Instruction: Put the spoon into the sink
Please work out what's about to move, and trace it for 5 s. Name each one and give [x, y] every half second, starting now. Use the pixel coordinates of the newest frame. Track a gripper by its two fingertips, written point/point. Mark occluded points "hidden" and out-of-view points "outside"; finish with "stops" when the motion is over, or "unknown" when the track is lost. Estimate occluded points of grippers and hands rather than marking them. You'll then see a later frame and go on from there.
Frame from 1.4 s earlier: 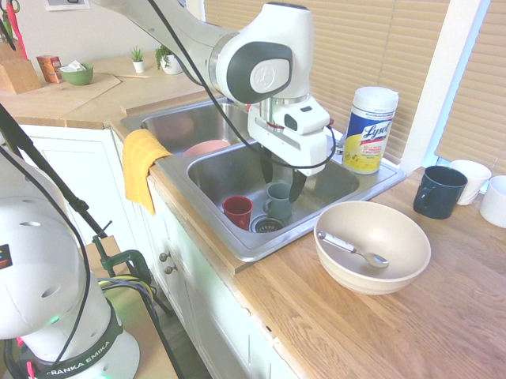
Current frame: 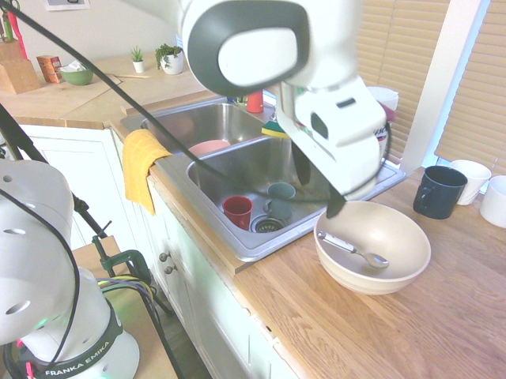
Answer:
metal spoon with white handle: [353, 249] [353, 249] [353, 249] [353, 249] [354, 252] [362, 257] [353, 232] [330, 179] [281, 134] [283, 158] [283, 177]
gripper: [335, 213]/[310, 183] [348, 257]/[327, 220] [349, 267]/[329, 230] [352, 267]/[333, 232] [349, 261]/[338, 240] [347, 260]/[343, 252] [367, 253]/[366, 251] [335, 198]/[333, 197] [281, 139]/[280, 139] [287, 163]/[285, 162] [288, 180]/[286, 180]

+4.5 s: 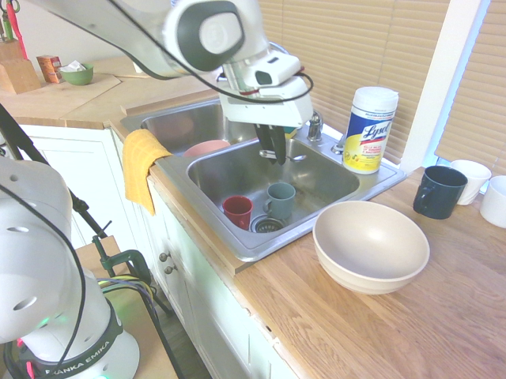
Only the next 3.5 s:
metal spoon with white handle: [283, 156] [283, 176] [283, 196] [283, 214] [295, 219] [300, 222] [300, 222] hidden
gripper: [286, 162]/[284, 161] [289, 178]/[287, 178] [288, 205]/[286, 205] [288, 216]/[287, 215] [298, 218]/[297, 217] [303, 219]/[302, 219] [303, 220]/[302, 220] [308, 221]/[299, 219]

